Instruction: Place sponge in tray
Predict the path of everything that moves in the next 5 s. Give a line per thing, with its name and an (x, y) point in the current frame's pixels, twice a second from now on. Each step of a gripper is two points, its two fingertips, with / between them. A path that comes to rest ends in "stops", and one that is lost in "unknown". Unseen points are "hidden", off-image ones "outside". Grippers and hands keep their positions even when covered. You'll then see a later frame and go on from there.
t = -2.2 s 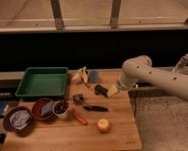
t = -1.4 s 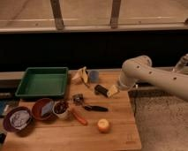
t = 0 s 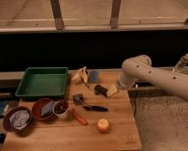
robot's right gripper: (108, 96)/(124, 89) (91, 94)/(106, 85) (70, 93)/(85, 82) (71, 93)/(85, 82) (62, 92)/(75, 78) (48, 96)/(59, 80) (46, 101)/(57, 85) (45, 104)/(55, 88) (43, 109)/(53, 93) (45, 114)/(56, 99) (48, 115)/(56, 103)

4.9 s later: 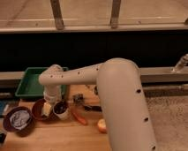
blue sponge: (47, 110) (46, 109) (44, 107) (46, 97) (51, 84) (47, 79) (40, 78) (38, 78) (38, 79) (40, 81) (54, 83)
robot's right gripper: (47, 115)/(57, 102) (50, 110)/(53, 106) (49, 105)/(49, 104) (50, 96)/(51, 95) (58, 83)/(59, 82) (55, 79)/(55, 78) (46, 78)/(47, 77) (45, 79)/(46, 77) (42, 83)/(48, 73) (41, 84)/(50, 71) (41, 84)/(50, 71)

